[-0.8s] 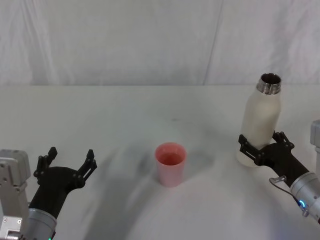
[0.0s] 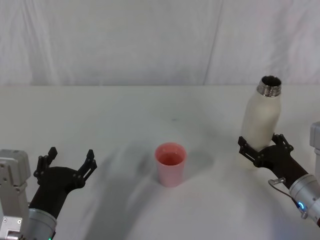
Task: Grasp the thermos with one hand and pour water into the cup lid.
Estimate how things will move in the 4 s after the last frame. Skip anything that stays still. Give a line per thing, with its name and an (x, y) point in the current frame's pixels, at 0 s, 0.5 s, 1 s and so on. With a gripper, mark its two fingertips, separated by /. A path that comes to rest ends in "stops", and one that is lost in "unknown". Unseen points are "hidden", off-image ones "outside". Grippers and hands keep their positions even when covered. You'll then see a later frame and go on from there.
robot's right gripper: (240, 136)/(266, 130) (240, 136)/(266, 130) (242, 140)/(269, 134) (240, 146)/(266, 140) (243, 148)/(270, 141) (246, 143)/(276, 136) (241, 148)/(271, 140) (236, 149)/(267, 141) (237, 149)/(267, 141)

